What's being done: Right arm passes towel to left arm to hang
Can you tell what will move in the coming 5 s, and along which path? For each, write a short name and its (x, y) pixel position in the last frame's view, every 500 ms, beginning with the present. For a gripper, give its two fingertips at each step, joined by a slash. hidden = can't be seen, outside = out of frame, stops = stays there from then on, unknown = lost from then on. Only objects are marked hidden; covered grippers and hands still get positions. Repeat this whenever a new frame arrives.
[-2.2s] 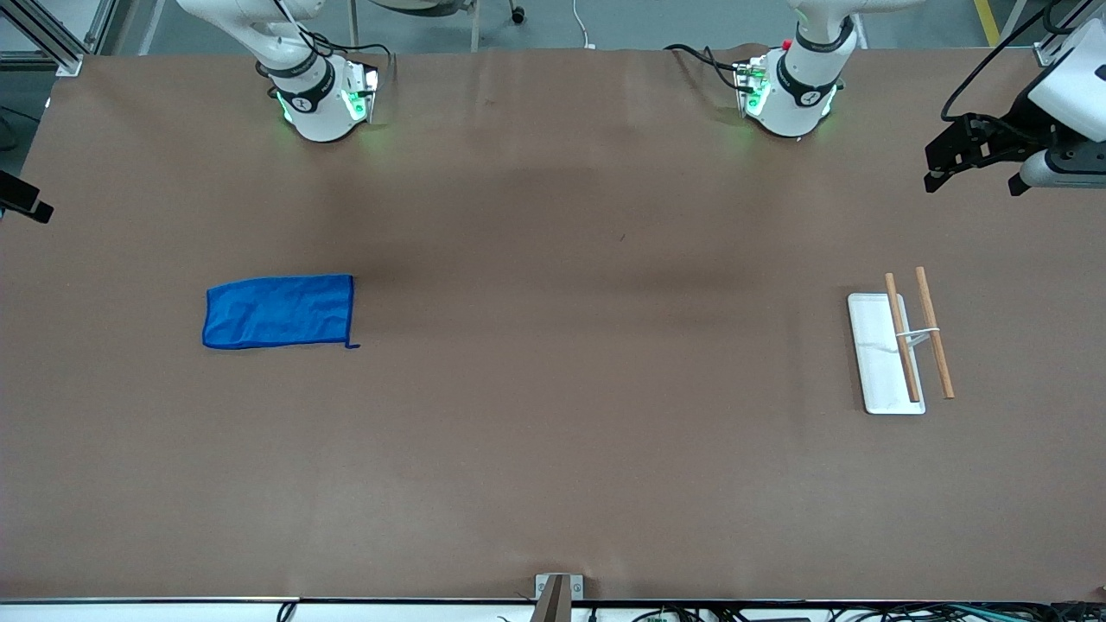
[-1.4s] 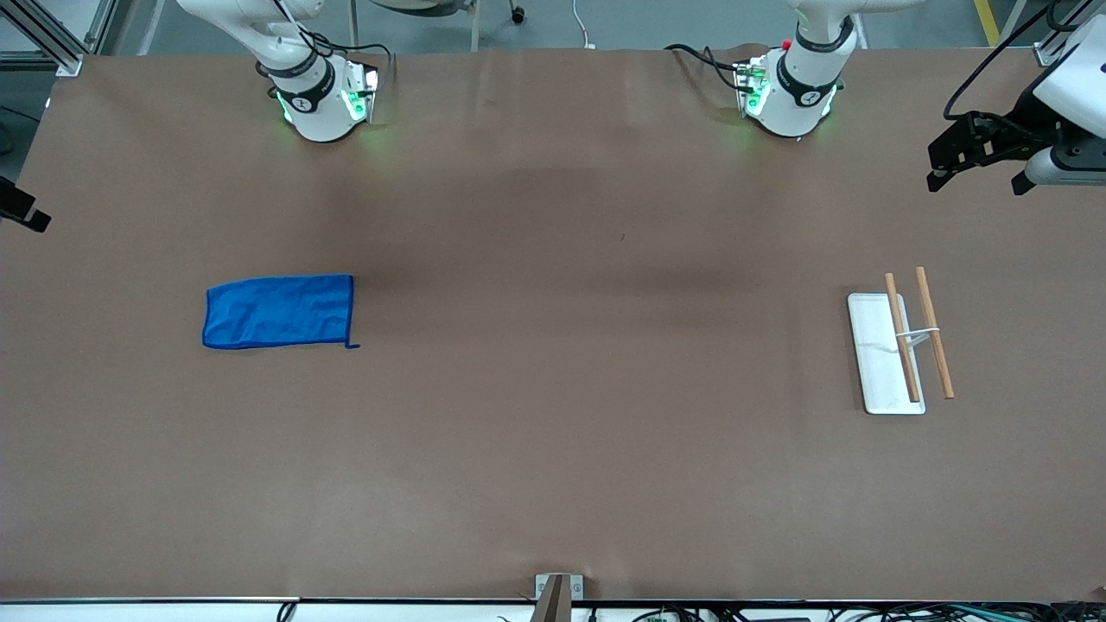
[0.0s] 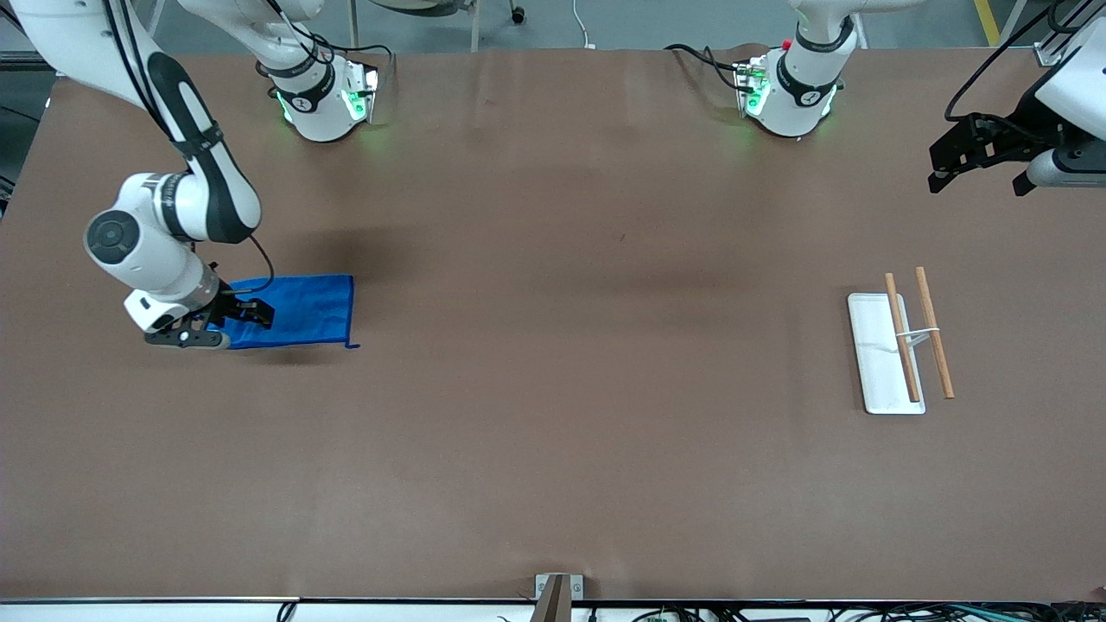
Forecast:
blue towel: (280, 311) (280, 311) (280, 313) (260, 316) (327, 316) (450, 307) (549, 272) (572, 251) (583, 248) (588, 250) (591, 252)
robot's left gripper: (933, 188)/(1011, 191) (933, 188)/(1011, 191) (933, 188)/(1011, 191) (933, 188)/(1011, 191) (919, 188)/(992, 193) (755, 252)/(799, 270) (608, 274)/(633, 287) (581, 281)/(584, 293) (612, 269)/(601, 273) (621, 271)/(596, 272) (609, 266)/(587, 268)
robot's right gripper: (222, 322)/(265, 323) (248, 315)/(277, 316) (261, 316)/(263, 316) (233, 310)/(235, 310) (299, 317)/(301, 317) (431, 300)/(432, 299) (534, 261)/(535, 261) (571, 241)/(572, 241) (578, 238)/(579, 238) stops

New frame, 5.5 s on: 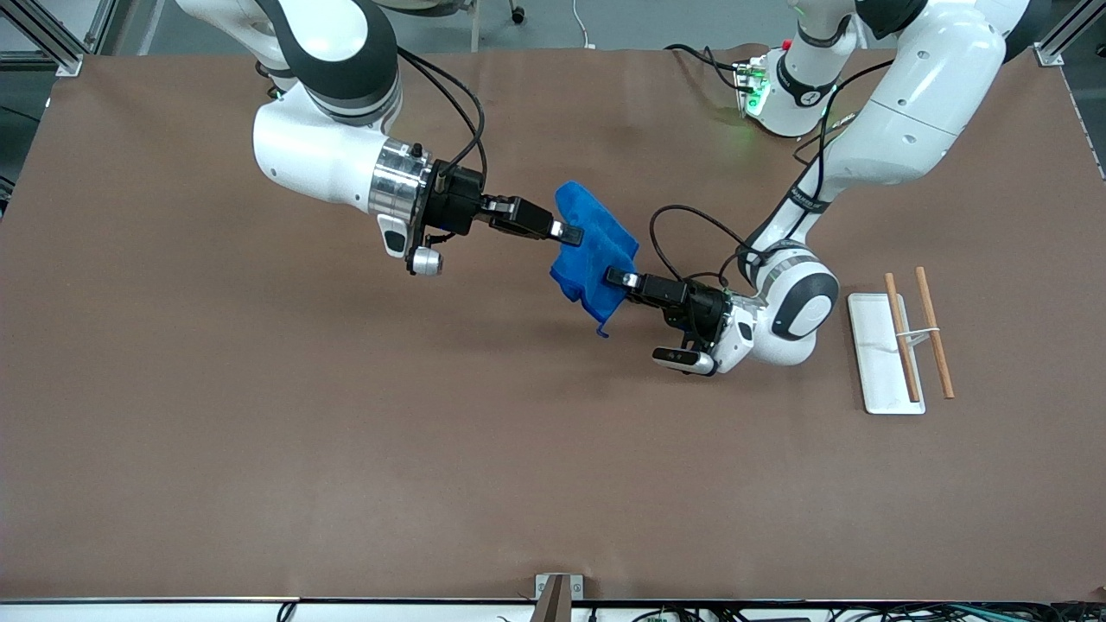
blue towel: (594, 254) (612, 281) (666, 316) (757, 334) (859, 335) (926, 342) (952, 356) (951, 360) (940, 363) stops
robot's left gripper: (608, 273)/(600, 274) (637, 290)/(636, 290) (683, 315)/(682, 315) (764, 321)/(765, 321) (895, 333)/(896, 332) (940, 347)/(941, 347) (978, 359)/(979, 359) (967, 367)/(969, 367) (959, 368)/(961, 368) (954, 370)/(969, 365) (958, 370)/(999, 361)
robot's right gripper: (580, 237)/(580, 237) (579, 239)/(581, 238) (510, 280)/(527, 275) (340, 313)/(378, 308) (115, 264)/(174, 268) (16, 205)/(77, 218) (6, 187)/(69, 201) stops

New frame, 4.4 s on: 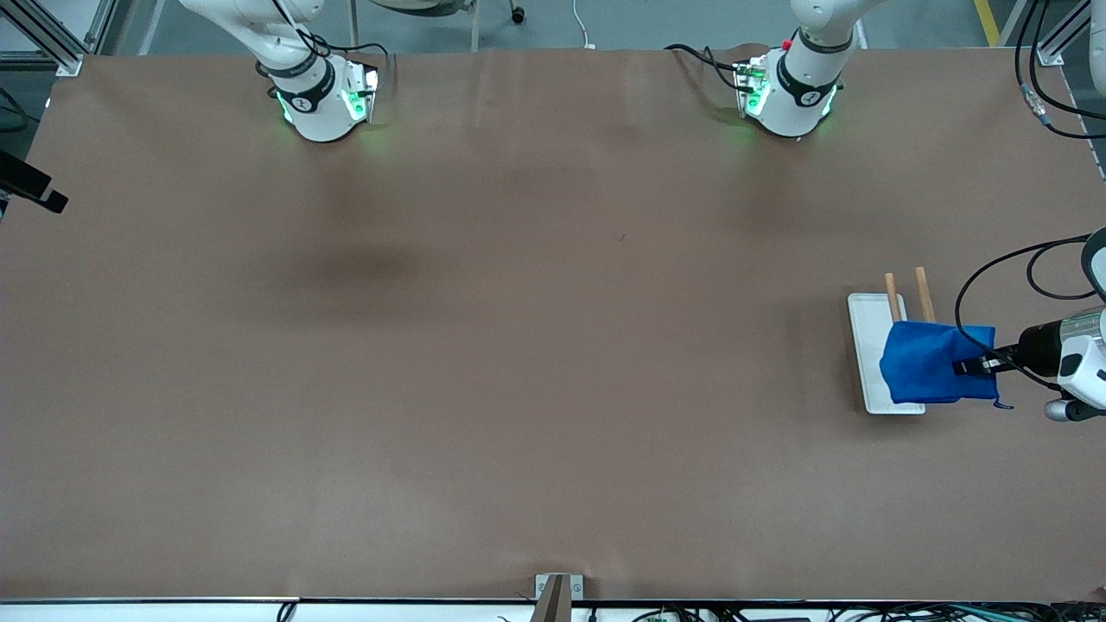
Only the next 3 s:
robot's left gripper: (955, 369)/(966, 366) (957, 371)/(996, 362) (981, 366)/(1028, 359) (1020, 354)/(1087, 360) (1017, 306)/(1085, 314) (997, 251)/(1073, 251) (925, 223)/(1001, 222)

